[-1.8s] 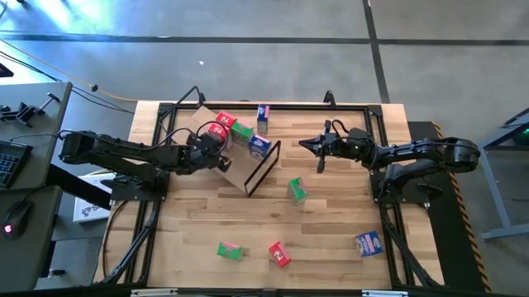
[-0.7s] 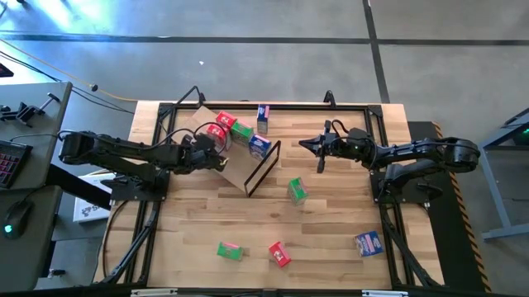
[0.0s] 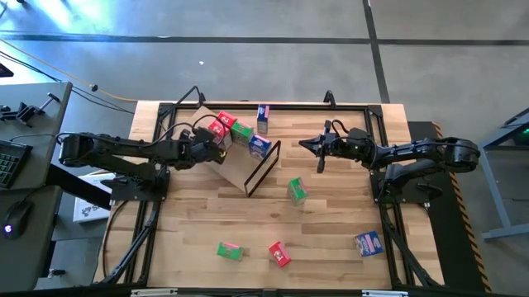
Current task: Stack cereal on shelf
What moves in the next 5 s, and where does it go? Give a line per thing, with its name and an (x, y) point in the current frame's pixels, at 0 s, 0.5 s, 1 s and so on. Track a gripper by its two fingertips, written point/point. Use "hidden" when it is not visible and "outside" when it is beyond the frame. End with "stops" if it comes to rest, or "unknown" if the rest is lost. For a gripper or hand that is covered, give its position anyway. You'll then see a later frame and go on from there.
robot's left gripper: (213, 139)/(213, 139) (217, 149)/(217, 149) (218, 148)/(218, 148) (218, 147)/(218, 147) (217, 146)/(217, 146) (218, 143)/(218, 143) (219, 145)/(219, 145) (221, 144)/(221, 144) (220, 144)/(220, 144) (220, 149)/(220, 149) (227, 156)/(227, 156)
robot's right gripper: (299, 143)/(299, 143) (299, 143)/(299, 143) (299, 143)/(299, 143) (299, 143)/(299, 143) (299, 143)/(299, 143) (299, 143)/(299, 143) (299, 143)/(299, 143) (299, 143)/(299, 143) (299, 143)/(299, 143) (297, 142)/(297, 142) (293, 154)/(295, 148)

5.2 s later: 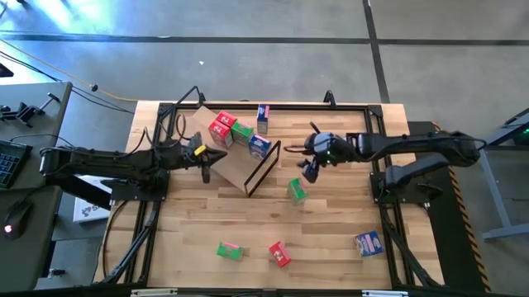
green cereal box: (298, 191) (298, 191) (298, 191) hidden hidden hidden (291, 191) (276, 193) hidden hidden hidden
robot's left gripper: (227, 153)/(227, 153) (226, 148)/(226, 148) (226, 149)/(226, 149) (226, 149)/(226, 149) (226, 150)/(226, 150) (226, 150)/(226, 150) (226, 150)/(226, 150) (226, 150)/(226, 150) (226, 151)/(226, 151) (227, 159)/(227, 159) (228, 165)/(228, 166)
robot's right gripper: (297, 164)/(302, 154) (296, 188)/(308, 179) (290, 194)/(303, 185) (299, 188)/(312, 177) (295, 190)/(309, 179) (295, 199)/(308, 188) (297, 194)/(304, 188) (284, 195)/(289, 188) (270, 211)/(273, 202) (262, 212)/(264, 202) (256, 216)/(256, 205)

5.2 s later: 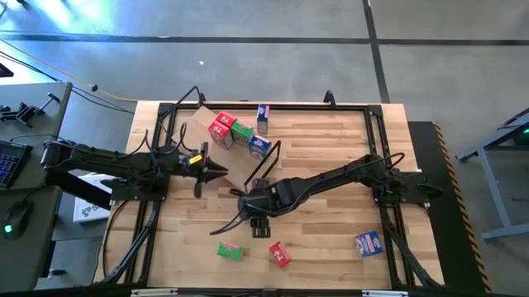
green cereal box: hidden (253, 209) (253, 210) (253, 210) (253, 210) (253, 210) (252, 212) (246, 212) (225, 205) (220, 175) (229, 163)
robot's left gripper: (228, 171)/(228, 174) (226, 181)/(225, 183) (225, 192)/(222, 198) (238, 197)/(234, 213) (254, 199)/(252, 215) (254, 200)/(252, 215) (251, 203)/(249, 215) (248, 207)/(246, 217) (222, 198)/(219, 207) (217, 168)/(214, 177) (228, 157)/(225, 165)
robot's right gripper: (251, 217)/(251, 203) (257, 215)/(256, 206) (261, 203)/(261, 203) (278, 186)/(278, 186) (284, 188)/(284, 188) stops

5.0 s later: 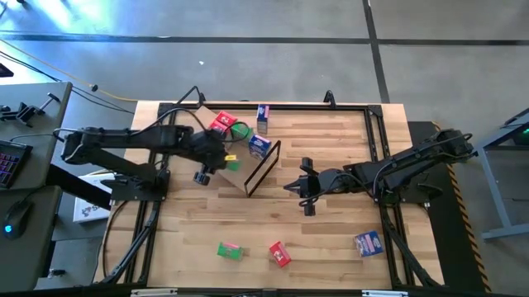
green cereal box: (229, 163) (231, 156) (231, 155) (229, 154) (228, 154) (228, 153) (228, 153) (229, 152) (231, 151) stops
robot's left gripper: (228, 157)/(225, 165) (231, 149)/(228, 160) (231, 146)/(227, 157) (228, 142)/(226, 154) (230, 175)/(230, 175) (225, 175)/(225, 175) (227, 173)/(227, 173) (226, 163)/(226, 163) (230, 159)/(230, 159) (228, 158)/(228, 158) (212, 142)/(212, 142)
robot's right gripper: (284, 188)/(284, 188) (284, 188)/(284, 188) (284, 188)/(284, 188) (283, 188)/(283, 188) (283, 179)/(283, 179) (270, 183)/(270, 183) (285, 177)/(285, 177) (289, 168)/(289, 168) stops

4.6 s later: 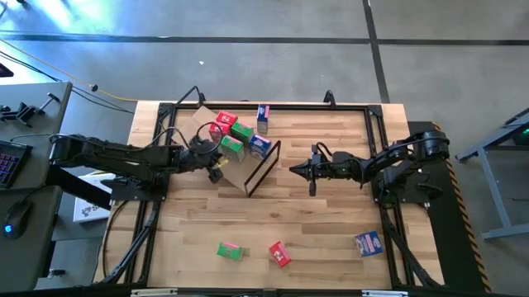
robot's left gripper: (222, 155)/(222, 155) (211, 140)/(211, 140) (208, 134)/(208, 134) (209, 142)/(209, 142) (210, 139)/(210, 139) (213, 141)/(213, 141) (216, 146)/(216, 146) (217, 139)/(217, 139) (220, 131)/(220, 131) (239, 132)/(239, 132) (231, 129)/(231, 129)

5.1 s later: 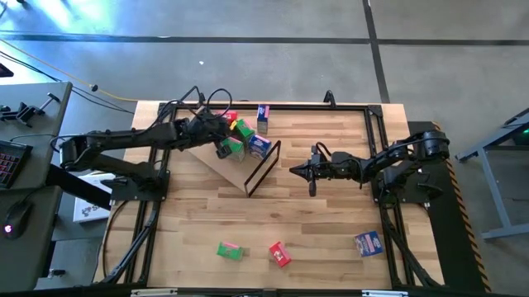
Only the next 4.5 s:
robot's left gripper: (230, 129)/(230, 129) (213, 135)/(213, 135) (210, 136)/(210, 136) (210, 129)/(210, 129) (207, 128)/(207, 128) (219, 100)/(219, 100) (236, 102)/(236, 102) (237, 111)/(237, 111) (236, 110)/(236, 110) (230, 119)/(230, 119)
robot's right gripper: (290, 171)/(290, 171) (290, 171)/(290, 171) (290, 171)/(290, 171) (290, 171)/(290, 171) (278, 162)/(278, 162) (280, 122)/(280, 122) stops

